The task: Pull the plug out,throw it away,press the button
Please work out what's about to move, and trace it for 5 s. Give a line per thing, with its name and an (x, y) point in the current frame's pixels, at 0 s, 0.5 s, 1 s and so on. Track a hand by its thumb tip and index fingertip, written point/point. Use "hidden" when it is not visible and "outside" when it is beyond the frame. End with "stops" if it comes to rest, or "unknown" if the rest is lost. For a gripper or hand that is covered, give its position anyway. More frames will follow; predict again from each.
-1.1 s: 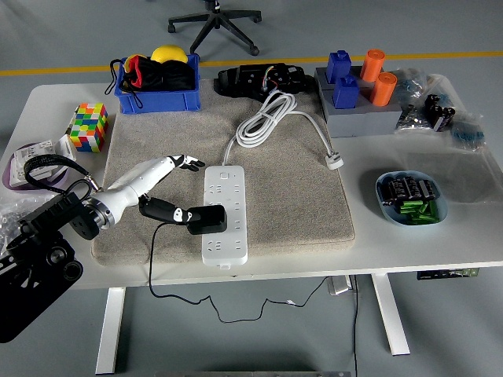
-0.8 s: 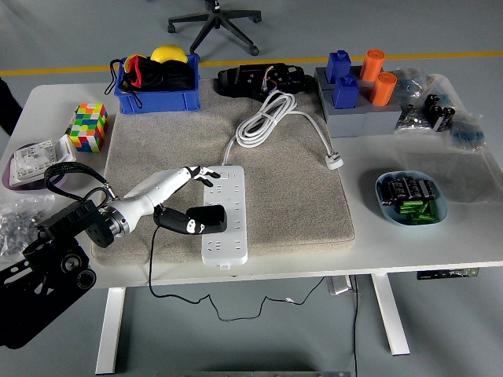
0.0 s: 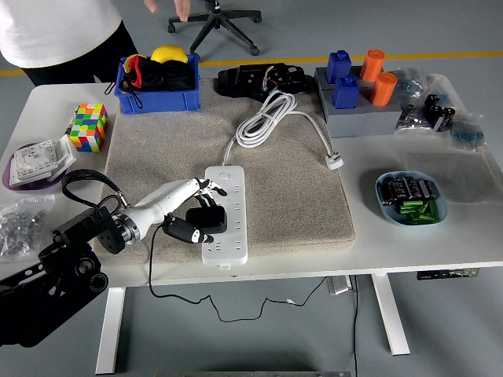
black power adapter plug: (207, 219) (207, 220) (210, 217) (196, 185) (174, 183) (170, 188) (165, 189) stops
white and black robot hand: (212, 240)/(226, 194) (216, 234)/(224, 203) (220, 229)/(225, 203) (207, 196)/(211, 172) (186, 192)/(186, 165) (185, 191)/(184, 157) (199, 184)/(201, 145) (223, 173)/(229, 147) (224, 175)/(234, 172) (218, 179)/(228, 176) (217, 178)/(228, 175)
human hand on the left: outside (43, 38)/(38, 44) (75, 31)/(68, 36) (73, 42)/(69, 50) (77, 45)/(73, 53) (81, 53)/(77, 60) (79, 52)/(76, 60) (83, 53)/(80, 61) (84, 54)/(81, 62) stops
human hand with wristwatch on the right: (153, 11)/(183, 20) (193, 162)/(240, 173) (200, 174)/(244, 189) (207, 167)/(244, 188) (222, 153)/(240, 167) (222, 154)/(240, 167) (222, 154)/(238, 167) (222, 154)/(236, 167) (221, 154)/(235, 166) (221, 153)/(230, 165) (221, 152)/(229, 166)

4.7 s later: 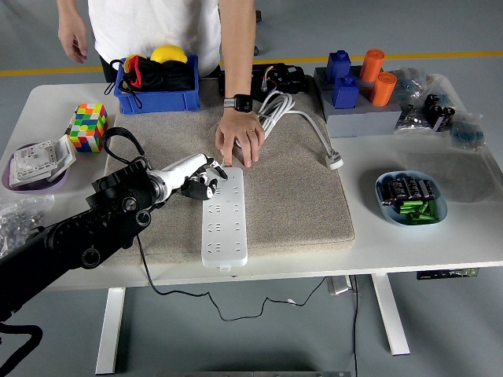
white and black robot hand: (216, 180)/(226, 177) (218, 176)/(229, 174) (212, 154)/(222, 149) (174, 129)/(174, 108) (125, 115)/(115, 83) (115, 108)/(101, 78) (110, 105)/(93, 76) (110, 105)/(94, 76) (110, 105)/(94, 76) (111, 101)/(94, 72) (110, 97)/(93, 67)
human hand with wristwatch on the right: (221, 152)/(228, 166) (221, 152)/(229, 166) (221, 152)/(229, 165) (182, 93)/(192, 97) (0, 33)/(2, 42) outside outside outside outside outside outside

